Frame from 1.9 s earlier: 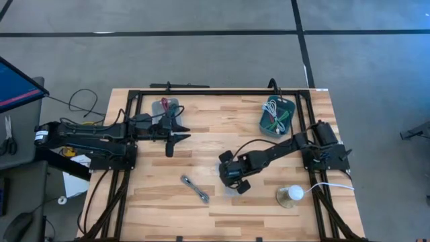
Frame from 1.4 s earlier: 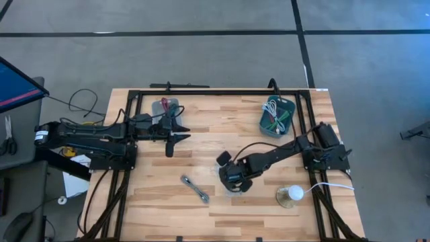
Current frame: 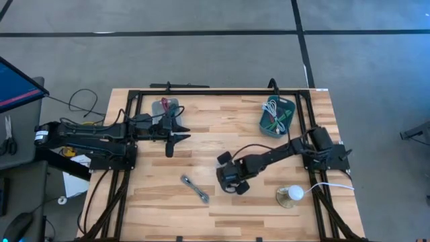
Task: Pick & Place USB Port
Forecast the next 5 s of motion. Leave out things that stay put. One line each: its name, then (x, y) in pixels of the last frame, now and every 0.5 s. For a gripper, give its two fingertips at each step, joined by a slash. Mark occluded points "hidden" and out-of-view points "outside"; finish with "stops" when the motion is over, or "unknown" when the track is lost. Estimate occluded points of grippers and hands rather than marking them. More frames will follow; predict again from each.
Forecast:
white bundled cable: (228, 181) (228, 182) (227, 182) (227, 183) (227, 183) (226, 183) (223, 178) (226, 149) (240, 124) (258, 108) (264, 111)
robot's right gripper: (227, 174)/(226, 173) (231, 173)/(231, 173) (229, 168)/(229, 168) (228, 176)/(226, 172) (230, 179)/(224, 171) (231, 178)/(228, 174) (229, 174)/(229, 174) (228, 147)/(228, 147) (247, 118)/(247, 118) (266, 110)/(266, 110) (271, 114)/(271, 114)

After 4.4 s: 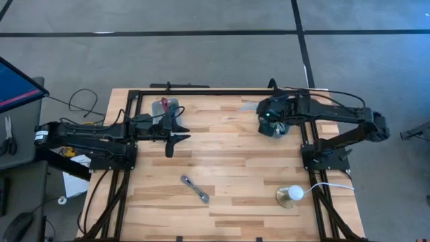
white bundled cable: (257, 108) (263, 110) (268, 113) (269, 114) (268, 114) (268, 114) (268, 116) stops
robot's left gripper: (190, 131)/(190, 135) (190, 131)/(190, 136) (190, 131)/(190, 136) (190, 131)/(190, 136) (190, 131)/(190, 136) (190, 131)/(190, 136) (190, 141)/(189, 146) (191, 156)/(190, 162) (196, 167)/(195, 173) (195, 170)/(194, 175) (194, 178)/(192, 183)
robot's right gripper: (263, 110)/(263, 110) (271, 113)/(271, 113) (272, 119)/(272, 119) (271, 124)/(271, 124) (272, 122)/(273, 120) (271, 118)/(273, 115) (252, 122)/(252, 118) (249, 144)/(249, 139) (245, 144)/(245, 139) (243, 145)/(243, 141) (242, 140)/(242, 135)

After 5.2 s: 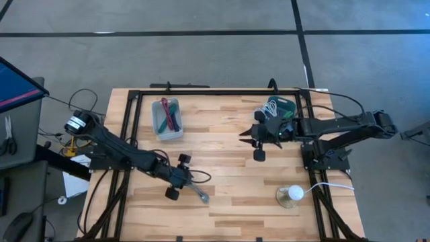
gray bundled cable: (196, 189) (196, 189) (196, 189) (196, 189) (196, 189) (197, 186) (195, 158) (179, 113) (166, 114) (168, 119) (170, 124)
robot's left gripper: (193, 178)/(191, 183) (192, 182)/(189, 187) (193, 184)/(192, 189) (196, 177)/(195, 182) (194, 181)/(191, 190) (193, 184)/(192, 187) (194, 158)/(194, 159) (174, 112)/(175, 113) (164, 116)/(165, 117) (165, 119)/(166, 120) (168, 113)/(172, 115)

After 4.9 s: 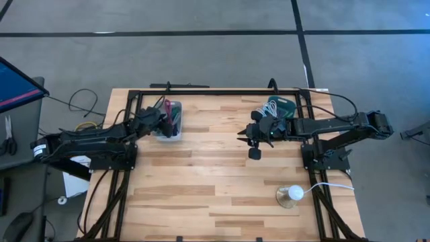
robot's left gripper: (166, 115)/(169, 117) (177, 112)/(179, 115) (175, 122)/(175, 125) (175, 123)/(175, 124) (184, 127)/(184, 128) (181, 127)/(182, 128) (164, 130)/(164, 131) (155, 128)/(155, 129) (137, 125)/(136, 126) (139, 129)/(139, 130) (143, 131)/(143, 132)
robot's right gripper: (237, 138)/(237, 134) (237, 138)/(237, 134) (249, 135)/(249, 131) (255, 136)/(255, 131) (245, 134)/(245, 130) (249, 131)/(249, 127) (273, 120)/(273, 116) (280, 125)/(280, 120) (303, 126)/(303, 121) (303, 127)/(302, 123) (299, 129)/(299, 125)

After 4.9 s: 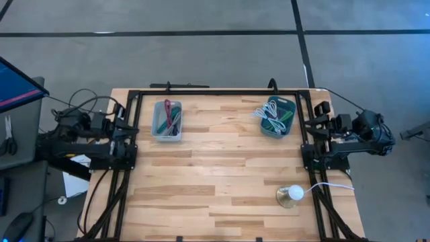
robot's left gripper: (140, 130)/(140, 131) (163, 141)/(163, 142) (170, 146)/(170, 147) (171, 148)/(171, 149) (171, 148)/(171, 149) (171, 148)/(171, 149) (171, 148)/(171, 149) (171, 148)/(171, 149) (172, 149)/(172, 150) (174, 151)/(174, 152) (176, 153)/(175, 154)
robot's right gripper: (301, 128)/(300, 124) (286, 136)/(285, 131) (277, 140)/(277, 136) (275, 142)/(274, 138) (272, 144)/(272, 140) stops

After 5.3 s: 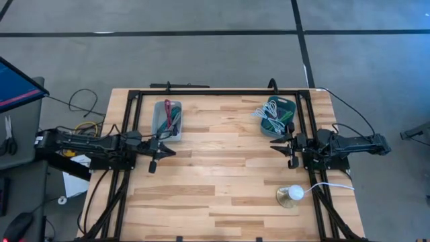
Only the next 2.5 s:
robot's left gripper: (176, 154)/(176, 154) (176, 153)/(176, 154) (171, 147)/(171, 148) (170, 147)/(170, 147) (172, 148)/(172, 149) (175, 150)/(175, 151)

